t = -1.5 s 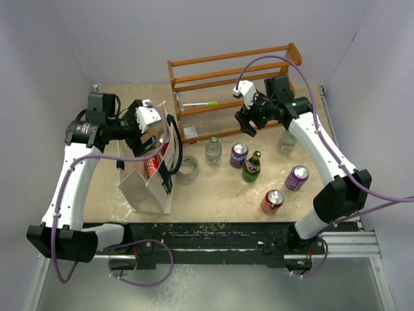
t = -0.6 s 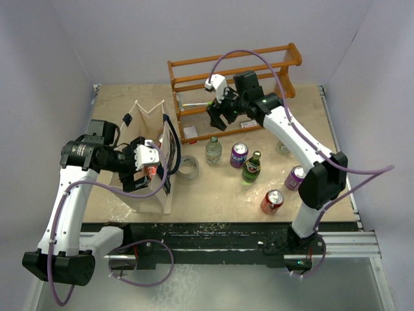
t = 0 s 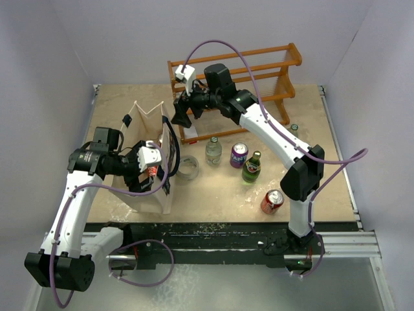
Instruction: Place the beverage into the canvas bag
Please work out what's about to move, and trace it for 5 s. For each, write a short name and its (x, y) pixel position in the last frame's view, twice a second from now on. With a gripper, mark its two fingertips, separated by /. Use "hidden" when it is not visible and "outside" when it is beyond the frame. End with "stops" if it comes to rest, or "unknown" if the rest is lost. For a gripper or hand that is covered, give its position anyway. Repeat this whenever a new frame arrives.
canvas bag: (147, 163) (150, 162) (153, 162) (155, 163) (156, 163) (153, 163) stops
robot's left gripper: (149, 165)/(153, 188) (151, 160)/(159, 181) (151, 155)/(162, 174) (152, 163)/(159, 184) (153, 171)/(158, 194) (153, 161)/(163, 177) (145, 156)/(161, 166) (147, 157)/(163, 167) (150, 161)/(167, 170) (150, 162)/(164, 170) (147, 160)/(160, 167)
robot's right gripper: (171, 121)/(181, 104) (157, 127)/(166, 111) (170, 143)/(178, 127) (174, 143)/(180, 128) (175, 147)/(179, 133) (173, 142)/(178, 128) (176, 136)/(183, 121) (179, 135)/(186, 120) stops

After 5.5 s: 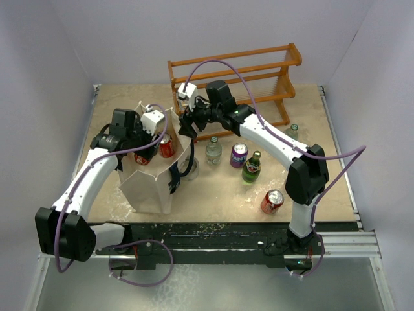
red cola can: (144, 154) (146, 150) (145, 129) (141, 103) (142, 86) (140, 84) (139, 86) (140, 90) (139, 91) (139, 94) (139, 100)
robot's left gripper: (143, 142)/(156, 152) (146, 137)/(159, 148) (140, 115)/(155, 125) (137, 91)/(149, 86) (140, 83)/(148, 73) (139, 83)/(145, 71) (140, 87)/(146, 75) (141, 92)/(146, 79) (140, 93)/(146, 80) (138, 100)/(145, 84) (137, 106)/(145, 90)
robot's right gripper: (179, 132)/(187, 117) (176, 124)/(184, 109) (170, 115)/(178, 98) (165, 102)/(175, 82) (150, 108)/(160, 87) (142, 106)/(151, 88) (140, 105)/(148, 90) (141, 108)/(149, 95) (140, 108)/(148, 95) (141, 106)/(150, 94) (142, 111)/(151, 99)

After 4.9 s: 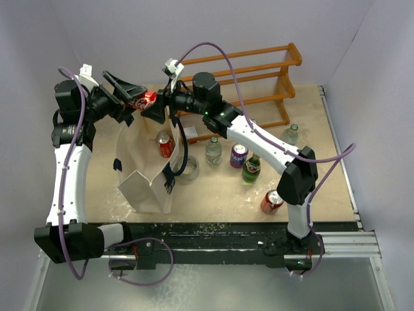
red cola can: (139, 99) (140, 103) (141, 106) (144, 99) (154, 85) (158, 90) (160, 95) (160, 102) (160, 107) stops
robot's left gripper: (137, 105)/(145, 90) (137, 110)/(146, 95) (138, 113)/(146, 98) (140, 108)/(146, 92) (142, 110)/(147, 94) (132, 92)/(144, 86) (137, 81)/(152, 87) (147, 79)/(162, 93) (154, 83)/(169, 98) (158, 86)/(174, 103) (156, 88)/(173, 104)
robot's right gripper: (142, 111)/(151, 99) (143, 115)/(152, 104) (143, 117)/(152, 106) (144, 106)/(154, 94) (150, 88)/(162, 76) (155, 97)/(165, 83) (155, 102)/(165, 87) (156, 109)/(164, 93) (156, 113)/(164, 97) stops

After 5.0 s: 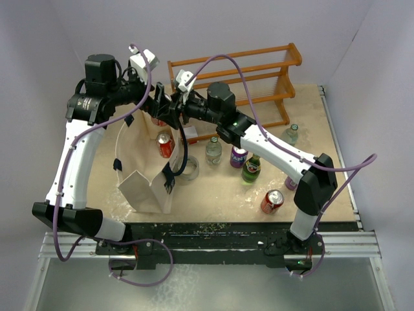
red cola can: (160, 110) (162, 112) (161, 112) (160, 111) (152, 109) (148, 118) (147, 145) (147, 148) (148, 154) (151, 155) (152, 158)
robot's left gripper: (156, 88)/(173, 104) (156, 93)/(172, 107) (161, 96)/(172, 105) (156, 94)/(167, 100) (145, 92)/(158, 96) (142, 103)/(155, 109) (145, 131)/(156, 137) (144, 133)/(156, 139) (144, 140)/(156, 144) (145, 142)/(158, 145) (148, 145)/(160, 149)
robot's right gripper: (157, 115)/(165, 99) (156, 116)/(165, 101) (157, 115)/(166, 100) (155, 114)/(164, 99) (152, 122)/(163, 101) (159, 117)/(171, 96) (171, 104)/(184, 84) (173, 106)/(187, 87) stops

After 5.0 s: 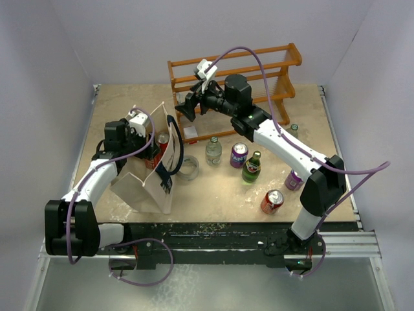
clear glass bottle: (213, 151) (213, 151) (213, 151) (213, 151) (213, 151) (213, 151) (213, 151) (213, 151) (213, 151) (213, 152) (218, 139)
robot's left gripper: (148, 145)/(160, 149) (149, 146)/(160, 151) (147, 148)/(159, 153) (143, 142)/(160, 150) (139, 127)/(158, 135) (143, 104)/(163, 116) (179, 101)/(194, 119) (211, 125)/(221, 142) (214, 134)/(221, 145) (216, 140)/(219, 144) (220, 130)/(222, 135)
robot's right gripper: (176, 106)/(190, 89) (176, 106)/(190, 89) (176, 106)/(190, 89) (176, 106)/(189, 89) (176, 107)/(190, 90) (209, 108)/(225, 94) (239, 120)/(256, 105) (253, 124)/(272, 110) (258, 123)/(278, 111) stops

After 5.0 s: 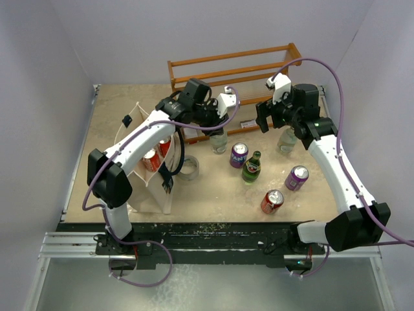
clear glass bottle: (218, 139) (210, 119) (173, 107) (147, 129) (150, 144) (157, 135) (150, 129) (148, 133) (147, 136) (146, 138) (148, 143)
robot's left gripper: (221, 127)/(223, 132) (208, 105)/(211, 112) (158, 88)/(164, 96) (148, 112)/(153, 118) (156, 125)/(161, 129) (154, 113)/(160, 117) (148, 110)/(154, 114) (148, 114)/(154, 117) (144, 119)/(150, 121) (141, 125)/(147, 125) (144, 132)/(150, 132)
robot's right gripper: (257, 120)/(277, 109) (254, 112)/(273, 102) (245, 102)/(263, 94) (229, 104)/(246, 94) (226, 101)/(243, 92) stops

